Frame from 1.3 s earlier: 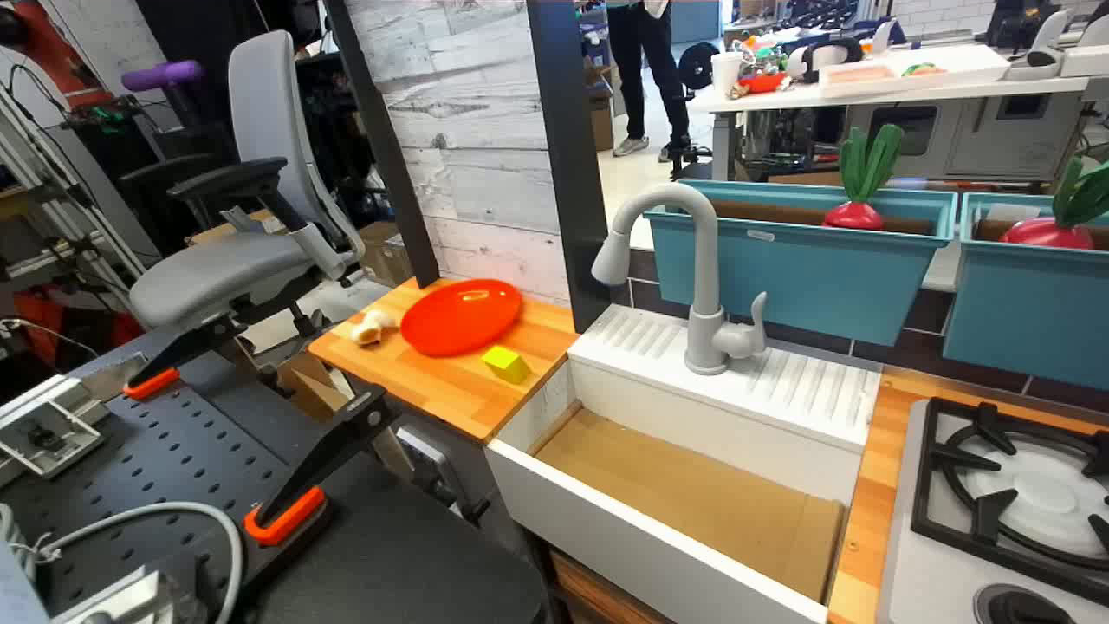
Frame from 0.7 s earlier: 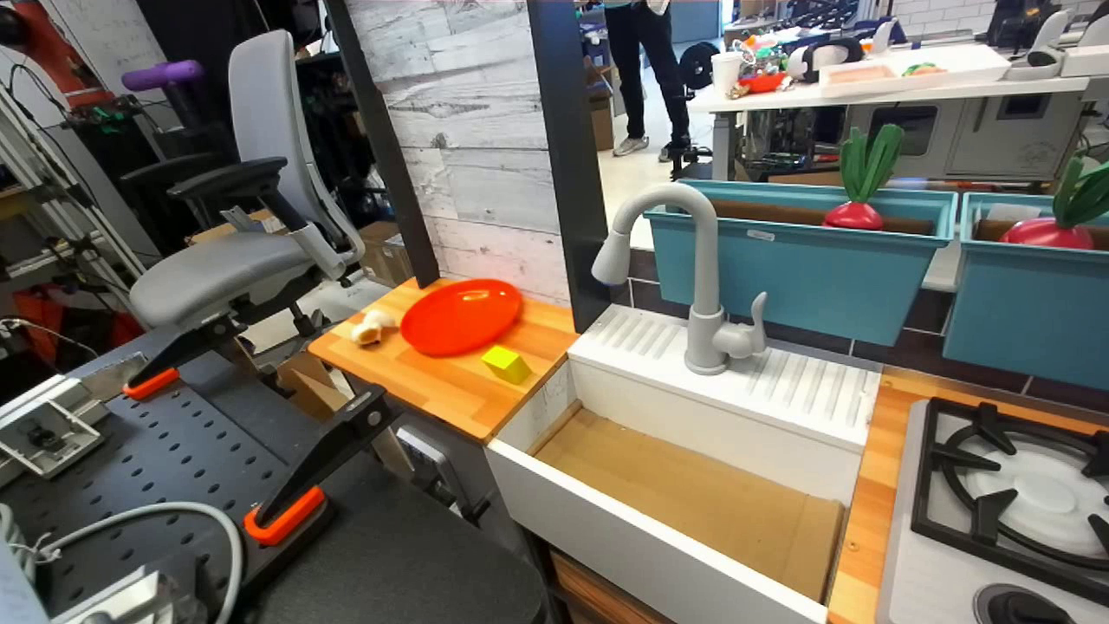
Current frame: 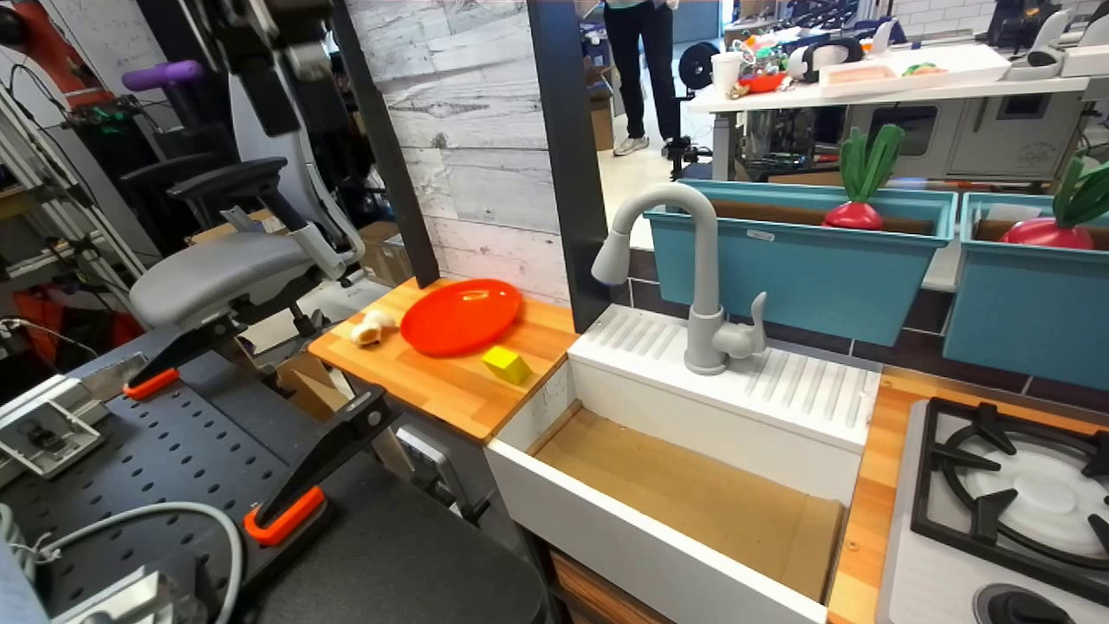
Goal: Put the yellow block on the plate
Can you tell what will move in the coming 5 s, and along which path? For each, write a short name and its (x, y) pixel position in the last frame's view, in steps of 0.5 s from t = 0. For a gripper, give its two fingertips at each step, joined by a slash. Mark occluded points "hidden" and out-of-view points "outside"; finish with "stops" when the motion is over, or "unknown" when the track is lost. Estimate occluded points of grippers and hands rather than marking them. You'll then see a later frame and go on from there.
yellow block: (506, 364) (506, 364) (506, 364) (506, 364) (506, 364) (506, 364) (506, 364) (500, 359) (474, 329) (439, 288) (436, 287)
gripper: (330, 124)/(287, 131) (450, 275)/(410, 249) (479, 323)/(446, 296) (483, 328)/(449, 301) (488, 361)/(455, 331) (510, 385)/(476, 354) (523, 377)/(490, 352) (523, 371)/(505, 358) (474, 314)/(456, 303) (439, 266)/(421, 257) (454, 298)/(437, 288)

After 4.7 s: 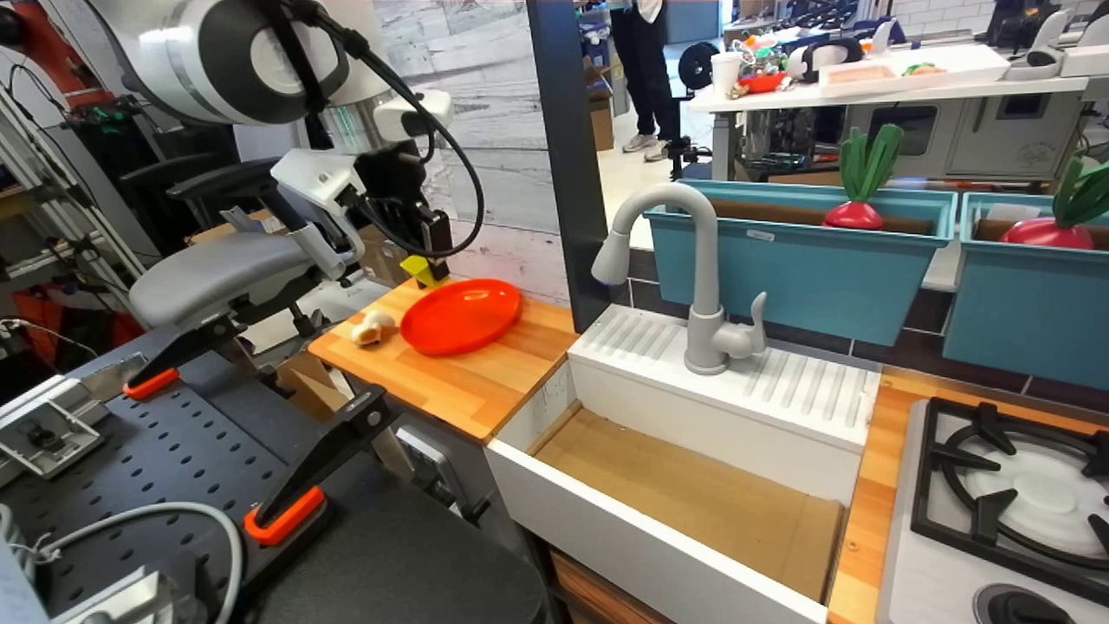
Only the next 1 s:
yellow block: (423, 269) (447, 302) (459, 314)
gripper: (442, 276)/(424, 267) (466, 315)/(450, 304) (483, 324)/(457, 306)

